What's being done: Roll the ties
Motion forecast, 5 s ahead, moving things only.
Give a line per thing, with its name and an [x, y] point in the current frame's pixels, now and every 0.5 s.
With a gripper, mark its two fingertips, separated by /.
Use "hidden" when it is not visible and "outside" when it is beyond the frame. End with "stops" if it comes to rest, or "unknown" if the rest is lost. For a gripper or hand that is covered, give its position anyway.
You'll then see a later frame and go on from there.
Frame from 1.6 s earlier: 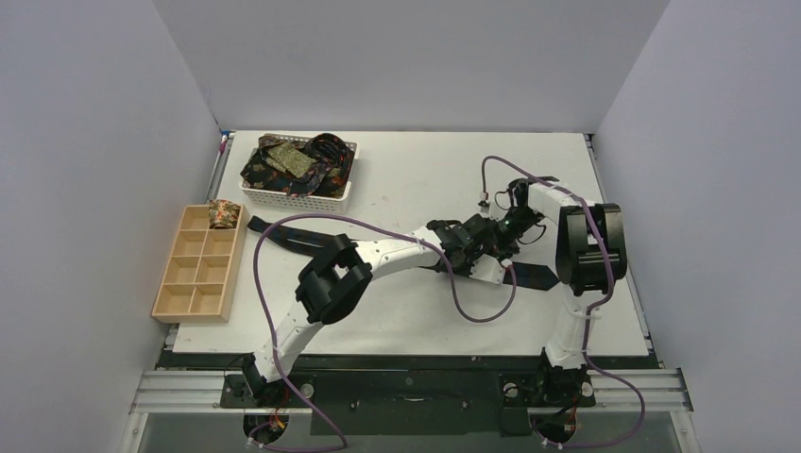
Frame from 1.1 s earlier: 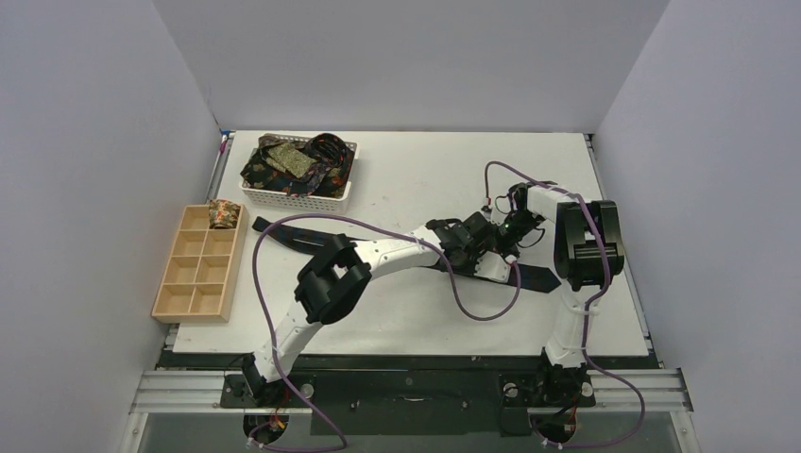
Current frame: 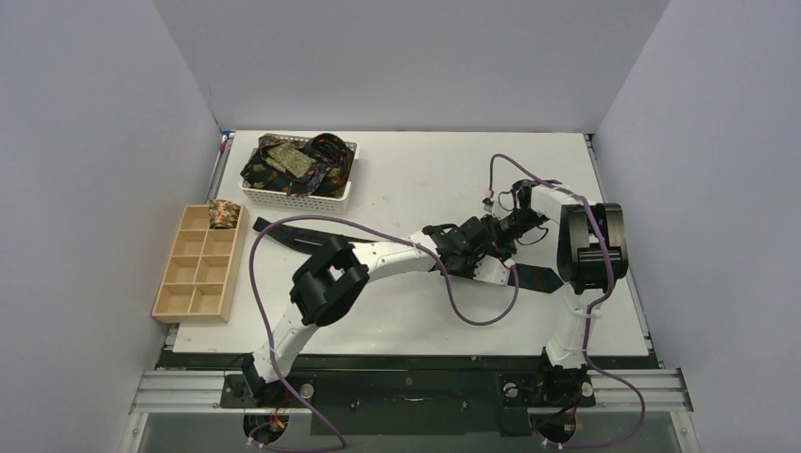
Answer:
dark necktie: [416, 259] [416, 259] [416, 259] [416, 259] [416, 259] [418, 260] [417, 260] [418, 258] [429, 253] [436, 250] [436, 250]
robot's left gripper: [456, 265]/[456, 265] [456, 265]/[456, 265] [456, 263]/[456, 265] [400, 200]/[422, 219] [341, 239]/[367, 232] [335, 236]/[360, 227] [324, 235]/[350, 224] [329, 234]/[357, 230] [350, 228]/[375, 248] [350, 252]/[353, 282] [335, 242]/[336, 262]
robot's right gripper: [473, 264]/[477, 266] [473, 261]/[474, 262] [472, 264]/[472, 264] [474, 265]/[474, 265] [477, 269]/[477, 269] [482, 270]/[482, 270] [512, 272]/[512, 272] [525, 277]/[525, 277] [540, 251]/[540, 251] [548, 237]/[548, 237] [548, 242]/[553, 239]

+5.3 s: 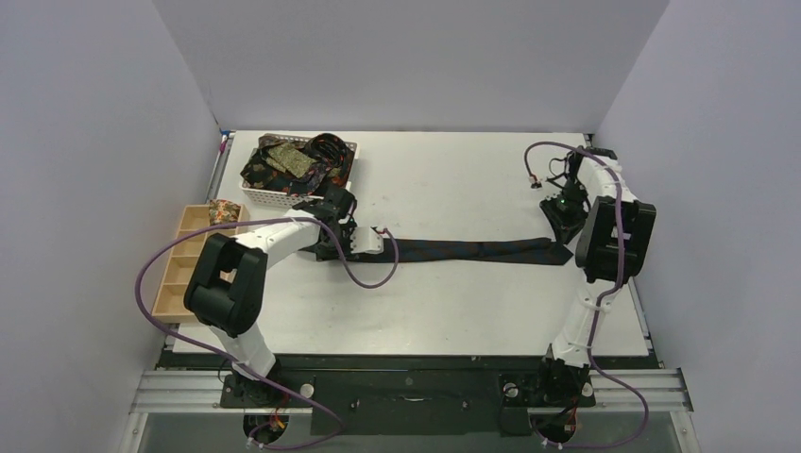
robot's left gripper: [328, 246]/[328, 255] [322, 243]/[322, 247] [320, 240]/[321, 245] [371, 220]/[375, 251] [394, 231]/[399, 258] [398, 248]/[399, 253] [393, 233]/[399, 258] [391, 247]/[392, 261] [394, 229]/[395, 246] [381, 216]/[392, 244] [344, 189]/[370, 202]
robot's right gripper: [558, 245]/[561, 244] [557, 255]/[557, 255] [576, 251]/[576, 251] [580, 241]/[580, 241] [553, 245]/[554, 244] [553, 252]/[553, 252] [560, 254]/[560, 254] [562, 254]/[562, 254] [563, 253]/[563, 253] [571, 227]/[571, 227] [547, 202]/[563, 191]

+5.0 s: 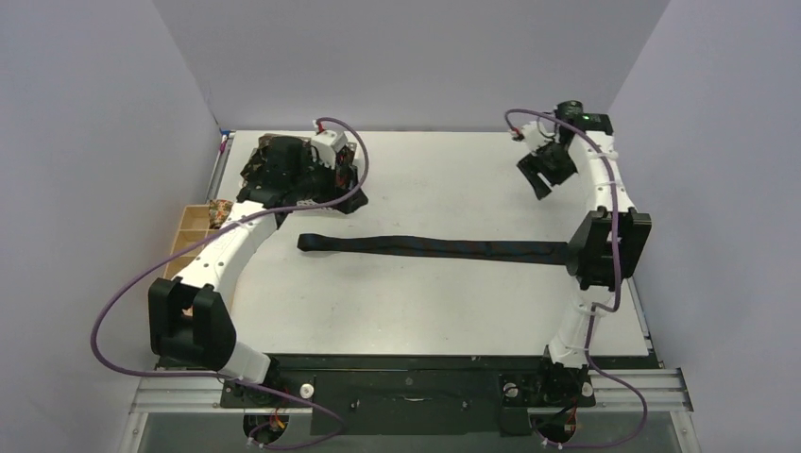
robot's left gripper: [340, 188]/[367, 199] [314, 184]/[338, 186] [314, 182]/[337, 185] [301, 180]/[325, 178] [313, 199]/[339, 200] [322, 205]/[348, 207] [307, 211]/[332, 205] [329, 230]/[344, 216] [345, 242]/[357, 226] [344, 244]/[351, 228] [304, 213]/[312, 197]
robot's right gripper: [535, 197]/[551, 186] [417, 237]/[427, 216] [406, 260]/[415, 238] [408, 258]/[411, 250] [451, 241]/[462, 227] [552, 248]/[554, 248] [577, 246]/[578, 246] [578, 218]/[584, 216] [526, 186]/[546, 180] [501, 211]/[517, 202] [423, 227]/[432, 210]

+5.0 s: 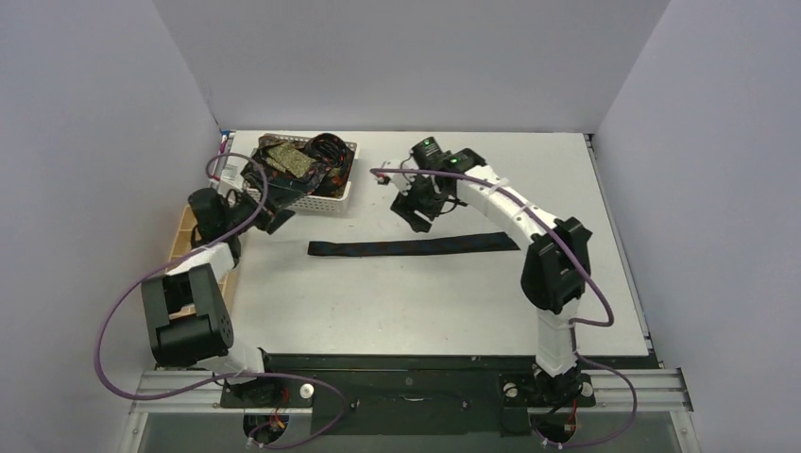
dark necktie: [452, 245] [452, 245] [452, 245] [463, 251] [463, 252] [463, 252] [460, 252] [471, 251] [476, 250] stops
robot's left gripper: [294, 211]/[302, 194] [266, 223]/[276, 201] [264, 221]/[276, 200] [284, 230]/[297, 221] [304, 245]/[322, 239] [314, 275]/[326, 266] [322, 272]/[331, 265] [351, 259]/[352, 258] [362, 251]/[362, 251] [374, 255]/[375, 254] [375, 262]/[378, 260]
robot's right gripper: [415, 229]/[424, 213] [371, 251]/[377, 232] [370, 254]/[376, 241] [390, 267]/[391, 261] [389, 250]/[398, 242] [350, 262]/[350, 262] [360, 266]/[360, 266] [361, 265]/[361, 265] [364, 261]/[364, 261] [379, 231]/[384, 233] [385, 248]/[392, 250]

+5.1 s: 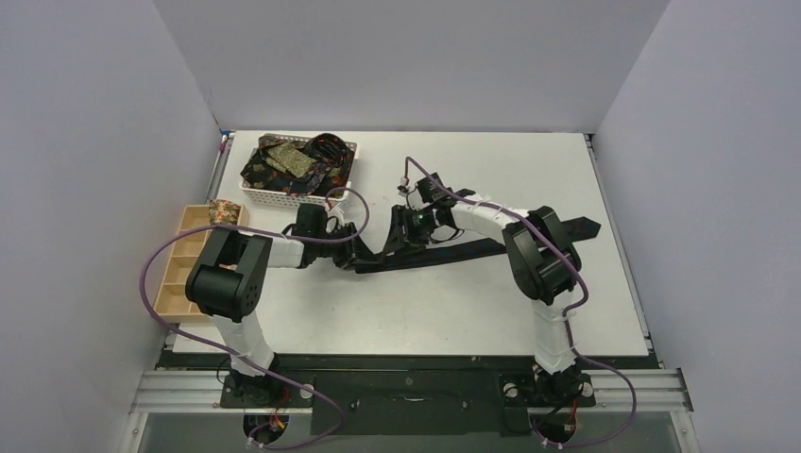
dark necktie: [478, 249] [478, 249] [482, 248] [489, 247] [496, 247] [500, 247] [504, 246] [509, 245] [513, 247] stops
robot's left gripper: [375, 262]/[378, 261] [378, 264]/[382, 263] [373, 250]/[388, 265] [374, 259]/[383, 284] [385, 249]/[398, 277] [403, 261]/[411, 282] [408, 266]/[411, 272] [414, 264]/[416, 270] [429, 265]/[430, 271] [431, 265]/[432, 272] [437, 266]/[438, 272]
robot's right gripper: [384, 253]/[392, 255] [384, 258]/[386, 258] [392, 260]/[392, 260] [397, 261]/[397, 261] [403, 264]/[403, 264] [404, 268]/[404, 268] [441, 240]/[444, 241] [546, 239]/[550, 239] [569, 256]/[572, 257] [559, 222]/[563, 222] [583, 256]/[586, 257]

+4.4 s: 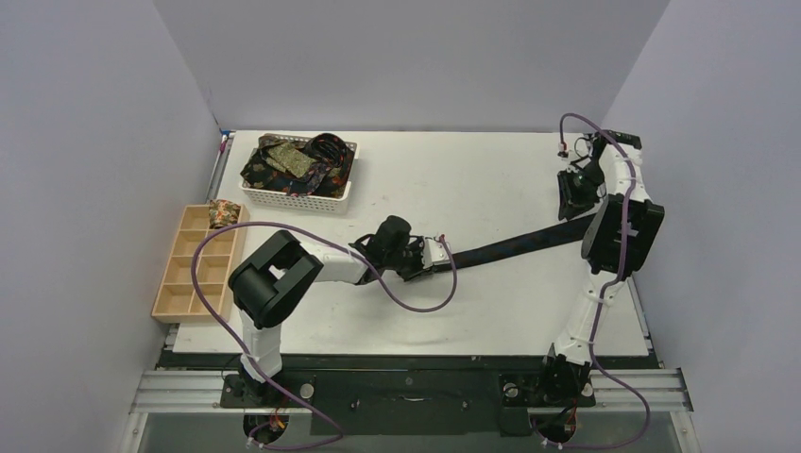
dark necktie: [513, 247] [517, 247] [520, 247] [521, 248] [525, 260] stops
robot's left gripper: [431, 265]/[432, 272] [436, 265]/[437, 271] [441, 269]/[442, 276] [440, 269]/[441, 276] [440, 272]/[440, 278] [438, 271]/[439, 280] [436, 272]/[437, 280] [436, 272]/[437, 280] [436, 272]/[438, 280] [436, 272]/[438, 280] [416, 263]/[423, 285]
robot's right gripper: [559, 219]/[563, 219] [581, 252]/[584, 253] [580, 218]/[583, 218] [567, 221]/[570, 222] [590, 252]/[593, 252] [547, 228]/[554, 228] [465, 262]/[466, 263] [432, 257]/[433, 258] [439, 270]/[439, 271] [430, 274]/[431, 274] [441, 278]/[441, 278]

